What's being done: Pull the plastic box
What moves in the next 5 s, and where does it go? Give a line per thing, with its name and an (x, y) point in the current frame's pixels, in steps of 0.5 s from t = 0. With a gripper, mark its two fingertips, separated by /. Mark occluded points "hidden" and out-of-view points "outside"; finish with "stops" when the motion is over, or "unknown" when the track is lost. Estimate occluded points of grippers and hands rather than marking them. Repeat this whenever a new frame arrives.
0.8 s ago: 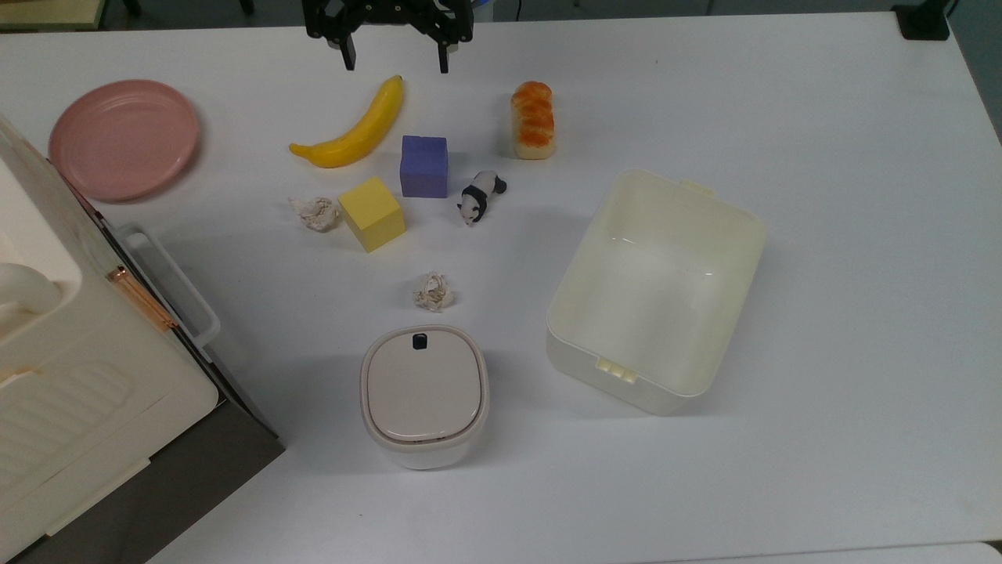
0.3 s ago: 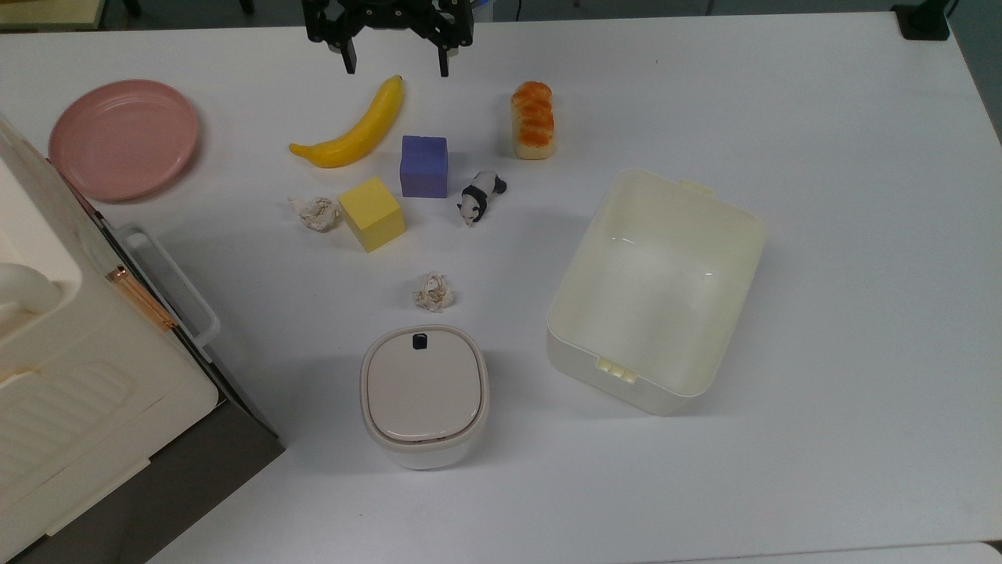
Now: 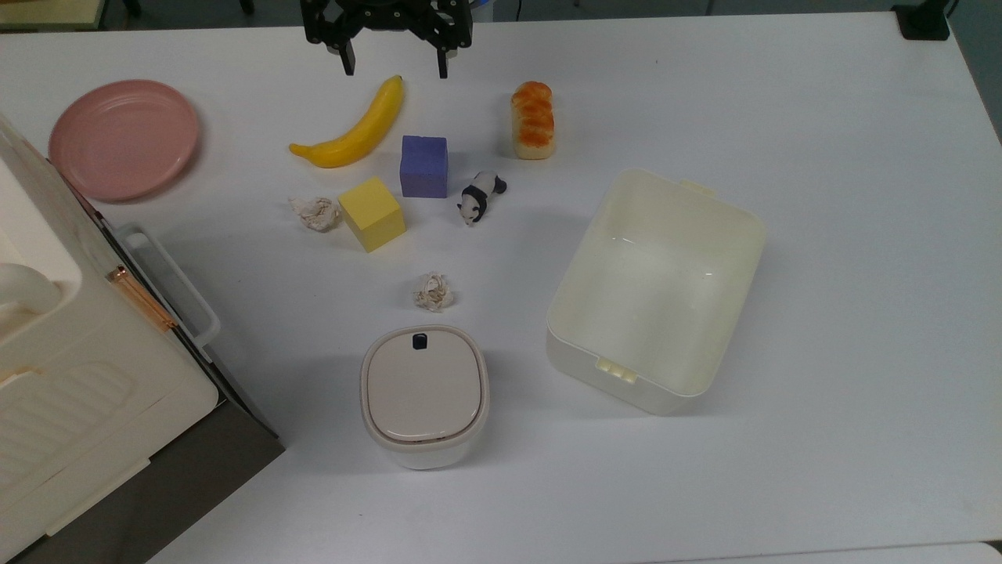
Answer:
translucent cream plastic box: (656, 293) (656, 293) (656, 293) (656, 293) (656, 293) (656, 293) (656, 293) (656, 293) (655, 292) (622, 277) (601, 266)
gripper: (355, 68)/(440, 72) (355, 71)/(439, 73) (355, 76)/(440, 76) (358, 87)/(441, 83) (388, 95)/(468, 94) (490, 165)/(566, 178) (527, 223)/(596, 238) (557, 245)/(613, 261) (580, 261)/(583, 262) (538, 255)/(541, 256) (519, 229)/(522, 230)

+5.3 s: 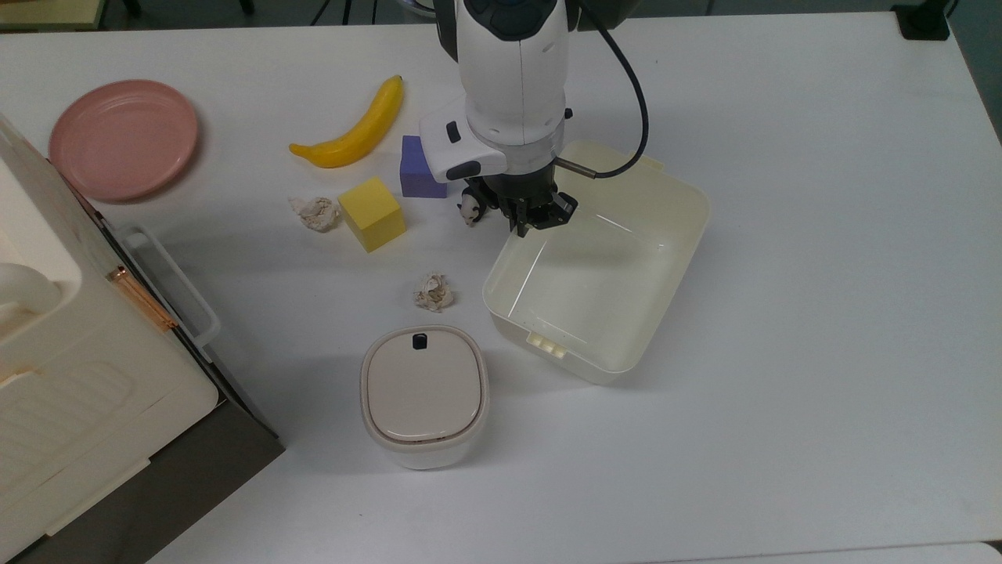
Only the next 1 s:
gripper: (519, 227)/(522, 229) (507, 221)/(532, 233) (483, 195)/(552, 221)

